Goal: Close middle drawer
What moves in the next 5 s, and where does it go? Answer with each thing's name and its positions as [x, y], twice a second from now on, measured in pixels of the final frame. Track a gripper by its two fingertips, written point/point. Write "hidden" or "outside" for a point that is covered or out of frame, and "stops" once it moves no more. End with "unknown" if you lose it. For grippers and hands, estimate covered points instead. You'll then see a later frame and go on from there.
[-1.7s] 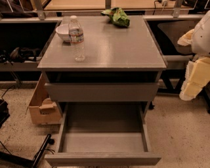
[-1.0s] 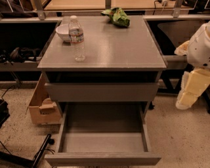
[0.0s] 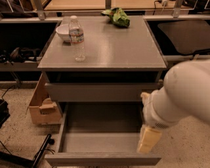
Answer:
robot gripper: [142, 95]/[141, 151] [143, 117]/[140, 164] [143, 127]/[139, 167] [140, 134]/[137, 167] [135, 150]/[133, 167] [135, 154]/[132, 167] [135, 157]/[131, 167] [134, 158]/[130, 167] [132, 159]/[128, 167] [128, 159]/[125, 167] [126, 158]/[123, 167]

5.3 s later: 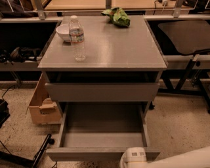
grey drawer: [103, 131] [103, 127] [103, 120] [103, 114] [103, 114] [103, 112] [103, 109] [103, 106] [103, 104] stops
robot gripper: [126, 156]/[123, 167] [125, 151]/[122, 167] [124, 142]/[121, 160] [124, 135]/[120, 152] [124, 135]/[120, 151] [124, 131]/[121, 146] [125, 125]/[121, 138] [125, 122]/[122, 135] [125, 119]/[122, 131] [125, 117]/[121, 132] [125, 114]/[118, 136]

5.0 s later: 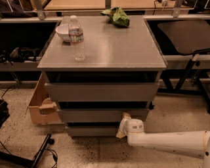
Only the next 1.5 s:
robot gripper: [125, 114]/[118, 136] [126, 112]/[118, 135] [124, 115]/[118, 131] [131, 125]/[128, 139]

